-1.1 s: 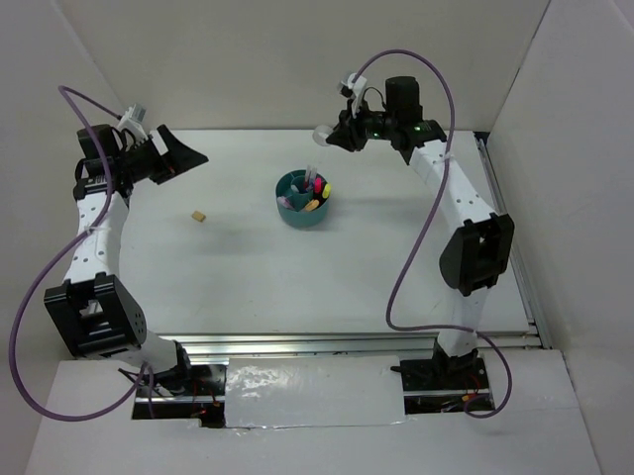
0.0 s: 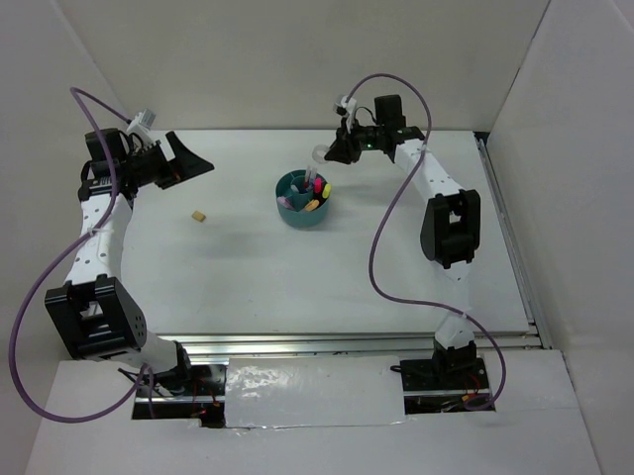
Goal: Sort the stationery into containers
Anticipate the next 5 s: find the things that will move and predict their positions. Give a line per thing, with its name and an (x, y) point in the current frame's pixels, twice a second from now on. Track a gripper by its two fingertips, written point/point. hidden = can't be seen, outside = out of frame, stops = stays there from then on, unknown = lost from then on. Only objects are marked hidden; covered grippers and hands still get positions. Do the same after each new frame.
clear tape roll: (322, 154) (317, 163) (313, 166) hidden hidden hidden hidden hidden hidden hidden hidden
small tan eraser: (198, 216) (198, 216) (198, 216) (198, 216) (198, 216) (198, 216) (198, 216) (198, 216) (198, 216) hidden (283, 164)
robot's left gripper: (193, 173)/(212, 165) (193, 175)/(212, 166) (193, 175)/(212, 166) (191, 176)/(211, 167) (183, 189)/(209, 184) (187, 196)/(202, 197) (189, 202)/(206, 204) (190, 216)/(207, 219) (199, 215)/(208, 217) (260, 168)/(265, 173) (279, 163)/(284, 167)
robot's right gripper: (324, 158)/(326, 154) (319, 169)/(321, 165) (316, 170)/(317, 166) (315, 175)/(319, 165) (314, 171)/(318, 162) (348, 140)/(356, 130) (368, 155)/(377, 145) (368, 157)/(378, 147) (368, 159)/(377, 149) stops

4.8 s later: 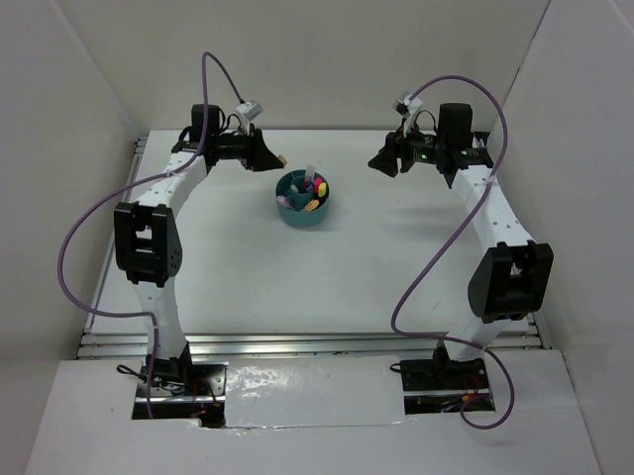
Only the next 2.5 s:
small tan eraser: (281, 160) (285, 170) (286, 176) hidden hidden hidden
robot's left gripper: (278, 161)/(283, 165) (282, 170)/(287, 174) (281, 176)/(287, 180) (278, 178)/(288, 186) (258, 151)/(276, 158) (168, 189)/(196, 185)
robot's right gripper: (368, 163)/(378, 153) (368, 163)/(378, 153) (368, 166)/(378, 156) (368, 168)/(378, 158) (369, 163)/(389, 150) (413, 154)/(441, 152)

